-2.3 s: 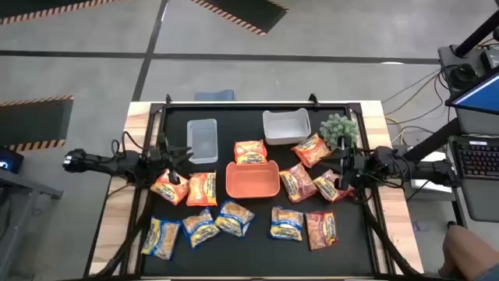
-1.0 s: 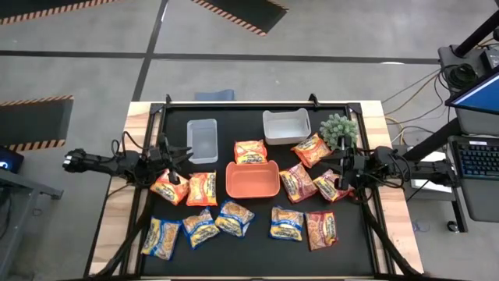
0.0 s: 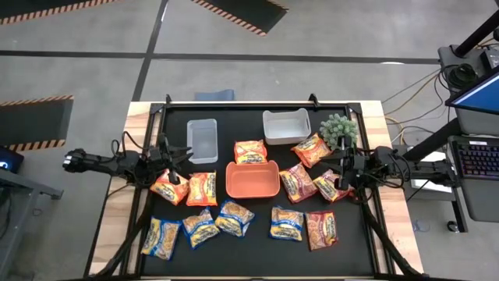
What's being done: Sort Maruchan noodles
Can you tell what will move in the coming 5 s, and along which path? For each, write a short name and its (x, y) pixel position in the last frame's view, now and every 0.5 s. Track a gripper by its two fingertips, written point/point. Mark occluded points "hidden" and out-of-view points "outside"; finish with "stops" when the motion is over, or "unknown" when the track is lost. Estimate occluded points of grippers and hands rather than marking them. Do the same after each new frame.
left gripper: (192, 148)/(193, 154) (192, 148)/(193, 154) (192, 148)/(193, 154) (191, 148)/(192, 154) (187, 145)/(187, 150) (181, 140)/(182, 143) (199, 149)/(198, 153) (229, 169)/(228, 175) (245, 187)/(244, 193) (249, 184)/(249, 191) (250, 177)/(250, 184)
right gripper: (321, 158)/(320, 162) (321, 158)/(320, 162) (321, 158)/(320, 162) (322, 157)/(321, 162) (324, 152)/(323, 156) (325, 143)/(324, 147) (310, 148)/(310, 153) (305, 166)/(307, 171) (309, 171)/(313, 178) (308, 169)/(314, 180) (304, 166)/(311, 182)

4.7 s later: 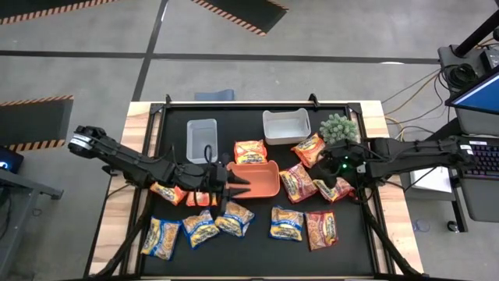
dark red noodle packet: (298, 183) (298, 183) (298, 183) (297, 183) (296, 181) (294, 180) (293, 171) (285, 155) (263, 162) (258, 176) (257, 177)
left gripper: (250, 183)/(250, 190) (250, 172)/(250, 179) (249, 169)/(250, 176) (249, 169)/(250, 176) (249, 169)/(250, 176) (246, 165)/(247, 172) (233, 159)/(234, 163) (228, 161)/(229, 166) (224, 160)/(225, 165) (224, 160)/(225, 165) (233, 166)/(234, 173)
right gripper: (308, 169)/(314, 180) (301, 164)/(308, 183) (299, 164)/(303, 183) (299, 165)/(298, 183) (300, 169)/(297, 182) (300, 172)/(296, 179) (298, 167)/(296, 171) (290, 153)/(290, 156) (271, 161)/(272, 164) (261, 174)/(262, 177) (260, 175)/(261, 178)

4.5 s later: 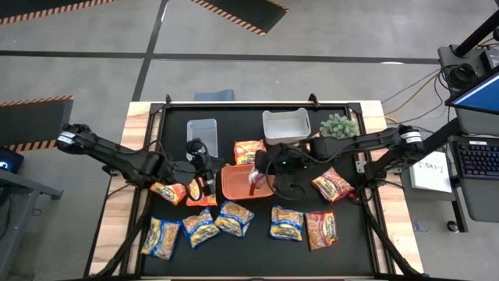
dark red noodle packet: (258, 176) (257, 177) (255, 178) (254, 179) (254, 178) (252, 176) (252, 176) (250, 178) stops
left gripper: (224, 160)/(225, 165) (233, 166)/(234, 173) (242, 171)/(243, 181) (251, 175)/(252, 186) (255, 175)/(255, 186) (256, 175)/(256, 185) (257, 176)/(257, 185) (249, 178)/(250, 187) (244, 180)/(246, 188) (244, 180)/(246, 188) (249, 177)/(250, 185)
right gripper: (261, 174)/(262, 177) (260, 175)/(261, 178) (259, 176)/(260, 180) (258, 177)/(259, 181) (258, 174)/(260, 182) (273, 162)/(278, 175) (285, 158)/(288, 169) (267, 167)/(272, 179) (258, 169)/(268, 183) (275, 161)/(281, 174) (290, 159)/(296, 172)

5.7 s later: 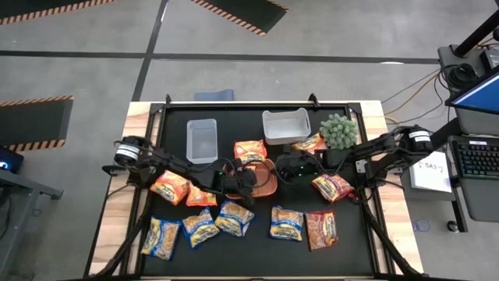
left gripper: (249, 178)/(249, 185) (243, 178)/(244, 185) (247, 177)/(247, 185) (251, 176)/(251, 183) (249, 171)/(249, 176) (240, 167)/(240, 170) stops
right gripper: (281, 167)/(288, 180) (281, 167)/(288, 180) (298, 168)/(304, 180) (305, 167)/(311, 180) (298, 161)/(304, 173) (292, 154)/(299, 167) (290, 153)/(296, 168) (288, 154)/(294, 169) (287, 156)/(292, 171) (288, 159)/(292, 172) (289, 165)/(292, 178)

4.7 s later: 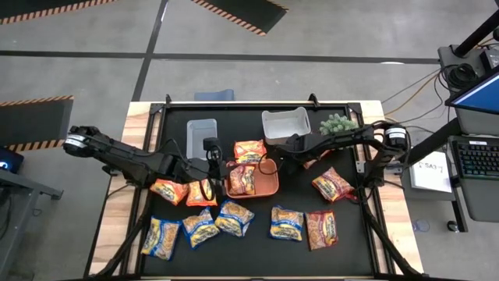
orange noodle packet: (310, 152) (305, 162) (301, 171) (298, 173) stops
left gripper: (236, 166)/(236, 169) (240, 166)/(240, 169) (244, 165)/(244, 168) (266, 169)/(267, 175) (283, 173)/(283, 180) (292, 176)/(291, 183) stops
right gripper: (289, 159)/(292, 172) (288, 168)/(292, 182) (288, 177)/(292, 192) (301, 170)/(307, 183) (308, 166)/(313, 180) (311, 165)/(316, 180) (310, 166)/(315, 182) (308, 167)/(314, 183) (307, 167)/(312, 184) stops

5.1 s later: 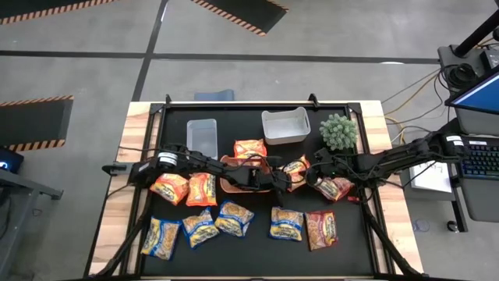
orange noodle packet: (296, 173) (292, 173) (292, 173) (288, 169) (291, 142) (296, 124) stops
left gripper: (288, 176)/(288, 185) (288, 177)/(288, 185) (291, 174)/(290, 182) (279, 163)/(278, 170) (257, 153)/(257, 158) (247, 148)/(247, 151) stops
right gripper: (304, 167)/(308, 185) (301, 169)/(303, 179) (299, 169)/(299, 173) (294, 164)/(295, 167) (295, 141)/(296, 145) (291, 128)/(292, 132) (289, 128)/(290, 131) (287, 127)/(287, 130) stops

